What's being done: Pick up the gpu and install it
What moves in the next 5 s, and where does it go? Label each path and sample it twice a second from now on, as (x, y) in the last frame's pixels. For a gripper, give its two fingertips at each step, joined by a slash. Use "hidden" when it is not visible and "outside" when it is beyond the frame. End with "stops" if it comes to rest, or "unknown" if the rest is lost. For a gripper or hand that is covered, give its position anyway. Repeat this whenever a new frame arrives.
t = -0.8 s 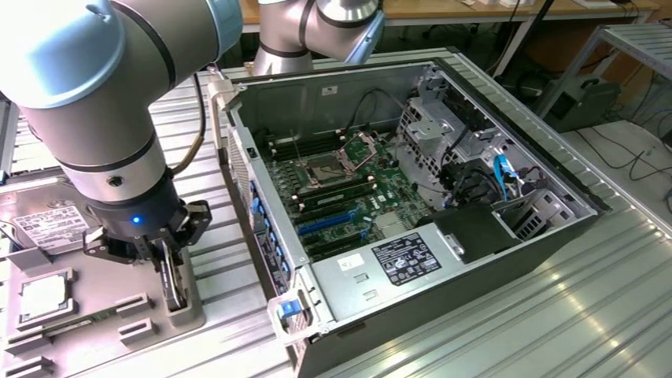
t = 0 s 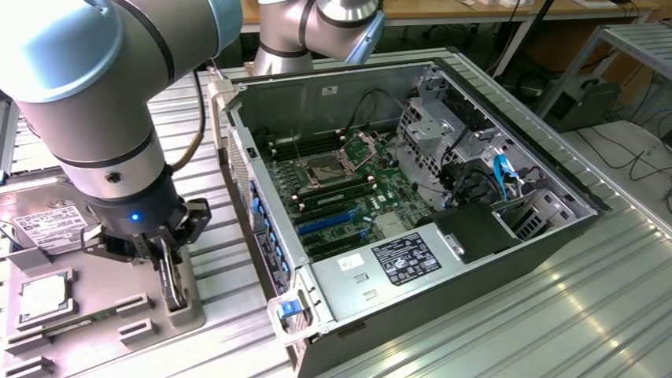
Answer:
slim graphics card: (170, 270) (168, 267) (166, 263) (164, 259) (161, 254) (158, 247) (154, 240) (151, 234) (146, 225) (142, 215) (138, 206)
gripper: (176, 259)/(162, 263) (175, 256)/(160, 260) (173, 250)/(158, 255) (171, 245)/(155, 250) (169, 239)/(152, 244) (166, 234)/(150, 238) (163, 227)/(146, 232) (160, 220)/(143, 224) (157, 212)/(139, 217) (154, 203)/(135, 208) (150, 194)/(130, 198)

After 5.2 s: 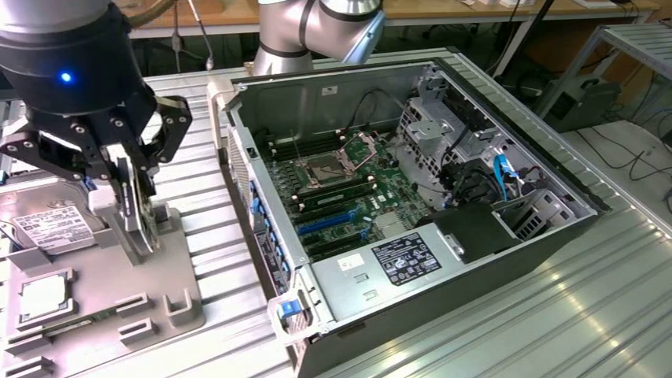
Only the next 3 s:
slim graphics card: (136, 202) (132, 193) (128, 184) (127, 178) (129, 178) (139, 177) (145, 176)
gripper: (148, 190)/(128, 195) (144, 181)/(124, 185) (141, 172)/(119, 177) (139, 168)/(118, 173) (141, 168)/(119, 172) (152, 166)/(131, 170) (154, 166)/(133, 171)

